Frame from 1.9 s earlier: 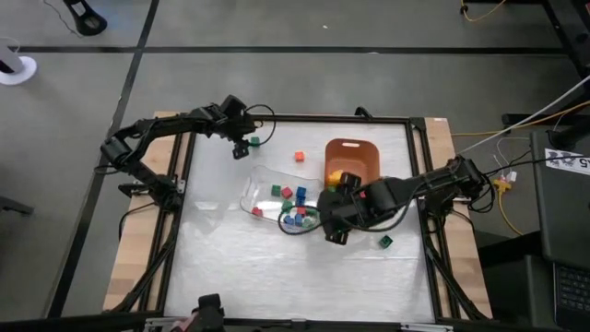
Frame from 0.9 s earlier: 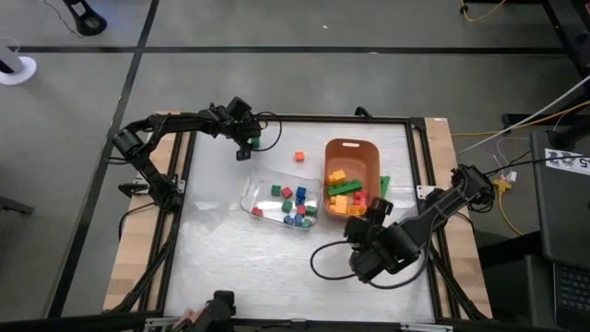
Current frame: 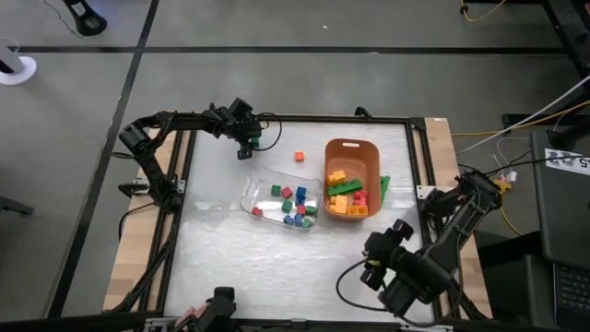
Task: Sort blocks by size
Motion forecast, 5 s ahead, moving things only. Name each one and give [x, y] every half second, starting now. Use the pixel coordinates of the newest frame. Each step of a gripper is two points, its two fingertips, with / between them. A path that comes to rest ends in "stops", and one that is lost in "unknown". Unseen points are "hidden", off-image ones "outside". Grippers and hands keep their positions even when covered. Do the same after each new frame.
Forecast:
small green block: [255, 142] [255, 142] [245, 132] [254, 155] [270, 188] [275, 201] stops
small green block: hidden hidden hidden hidden hidden hidden hidden hidden hidden [334, 218] [311, 198]
robot's left gripper: [257, 137]/[257, 146] [256, 138]/[256, 144] [248, 130]/[249, 136] [256, 153]/[256, 159] [273, 186]/[272, 193] [280, 195]/[278, 206] [280, 195]/[278, 207] [280, 195]/[278, 207] [282, 188]/[280, 200] [286, 165]/[285, 178] [285, 149]/[286, 161]
robot's right gripper: [363, 252]/[373, 237] [369, 261]/[380, 247] [381, 256]/[393, 244] [384, 255]/[395, 244] [389, 246]/[399, 234] [382, 245]/[392, 235] [379, 244]/[389, 235] [378, 245]/[387, 236] [361, 246]/[365, 242] [324, 217]/[329, 211] [309, 196]/[312, 188]

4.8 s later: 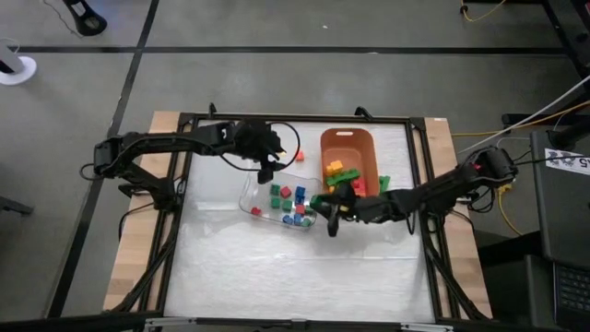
small green block: [315, 201] [305, 193] [300, 193] [294, 194] stops
small red-orange block: [300, 157] [300, 157] [300, 157] [300, 157] [300, 157] [300, 157] [300, 157] [293, 161] [287, 166] [281, 178] [279, 199]
robot's left gripper: [286, 154]/[286, 166] [289, 140]/[291, 152] [291, 138]/[294, 149] [300, 133]/[303, 143] [302, 147]/[303, 156] [300, 150]/[301, 160] [300, 150]/[300, 160] [299, 153]/[299, 159] [301, 138]/[302, 144] [281, 176]/[279, 183] [280, 196]/[277, 205]
robot's right gripper: [310, 205]/[314, 197] [301, 196]/[304, 189] [293, 201]/[298, 187] [312, 196]/[317, 181] [317, 193]/[322, 178] [319, 194]/[324, 179] [324, 192]/[329, 176] [326, 191]/[331, 175] [364, 185]/[375, 173] [381, 198]/[395, 190] [375, 209]/[388, 202]

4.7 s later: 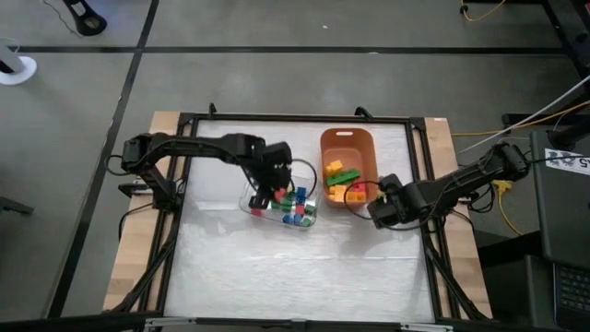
small red-orange block: [279, 194] [278, 203] [277, 214] [277, 214] [277, 214] [277, 214] [277, 214] [277, 215] [277, 215] stops
orange plastic bin: [349, 168] [349, 168] [349, 168] [350, 163] [357, 157] [367, 157] [370, 160] [366, 163] [363, 167] [360, 169] [356, 168]
robot's left gripper: [278, 191]/[276, 198] [280, 192]/[277, 204] [280, 192]/[276, 205] [280, 192]/[276, 205] [280, 192]/[276, 205] [280, 192]/[276, 205] [280, 192]/[276, 205] [280, 192]/[276, 205] [289, 190]/[286, 204] [320, 156]/[321, 170] [321, 154]/[322, 166]
robot's right gripper: [382, 202]/[396, 195] [372, 208]/[385, 202] [371, 204]/[385, 199] [372, 204]/[385, 200] [372, 205]/[386, 200] [374, 209]/[388, 204] [379, 211]/[384, 209] [374, 213]/[377, 212] [378, 211]/[380, 209] [387, 200]/[390, 198] [383, 192]/[386, 191]

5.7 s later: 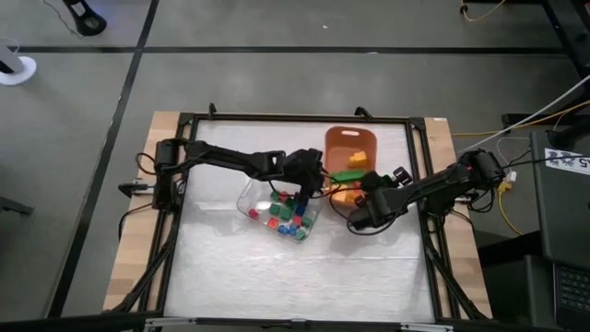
small green block: [275, 209] [274, 209] [274, 209] [275, 207] [275, 201] [275, 199] [275, 198] stops
small green block: [289, 203] hidden hidden hidden hidden hidden hidden [289, 189] [286, 188] stops
small red-orange block: [273, 223] [272, 224] [272, 224] [273, 221] [275, 215] stops
orange plastic bin: [350, 168] [347, 165] [344, 161] [345, 161] [359, 167] [362, 169] [362, 169] [361, 169] [357, 169] [353, 170] [348, 173]
clear plastic container: [280, 206] [280, 206] [279, 207] [280, 204] [279, 197] [280, 195] [280, 193] [280, 192] [278, 191] stops
robot's left gripper: [329, 175]/[325, 188] [317, 165]/[314, 179] [303, 194]/[299, 208] [299, 189]/[297, 202] [301, 178]/[299, 191] [300, 164]/[299, 177] [294, 160]/[292, 173] [285, 161]/[283, 173] [273, 166]/[273, 168] [266, 169]/[266, 169] [265, 173]/[265, 174]
robot's right gripper: [376, 179]/[379, 177] [376, 179]/[378, 177] [365, 174]/[367, 172] [344, 194]/[346, 191] [347, 199]/[348, 197] [340, 194]/[341, 191] [330, 204]/[332, 200] [327, 197]/[334, 188] [330, 196]/[337, 188] [334, 203]/[334, 203] [336, 216]/[336, 215]

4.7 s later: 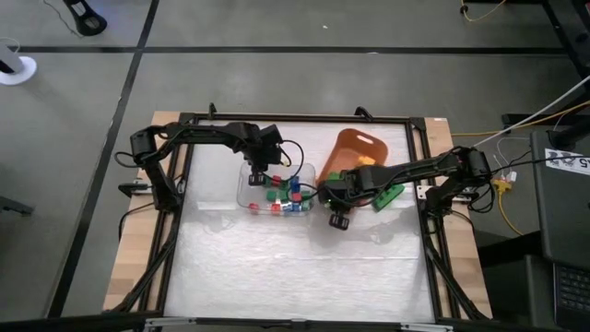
orange plastic bin: [351, 170] [346, 175] [341, 181] [337, 185] stops
robot's left gripper: [265, 170]/[265, 170] [266, 176]/[266, 176] [261, 178]/[261, 178] [262, 177]/[262, 183] [271, 167]/[271, 175] [265, 156]/[265, 164] [266, 159]/[267, 167] [259, 165]/[259, 174] [246, 168]/[247, 176] stops
robot's right gripper: [335, 207]/[335, 206] [338, 223]/[338, 223] [340, 228]/[340, 227] [341, 230]/[340, 223] [350, 219]/[349, 210] [379, 205]/[379, 196] [394, 207]/[391, 199] [389, 200]/[387, 192] stops

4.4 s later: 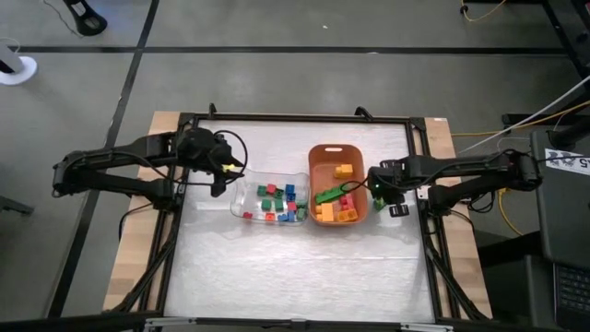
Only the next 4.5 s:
long green brick: [388, 196] [388, 196] [388, 196] [388, 196] [388, 196] [389, 197] [393, 200] [395, 202] [400, 197] [372, 179]
robot's right gripper: [387, 197]/[385, 189] [389, 198]/[387, 190] [389, 201]/[387, 193] [389, 202]/[387, 194] [389, 201]/[386, 194] [388, 199]/[387, 196] [391, 200]/[390, 199] [391, 200]/[391, 200] [398, 197]/[398, 197] [381, 175]/[381, 175]

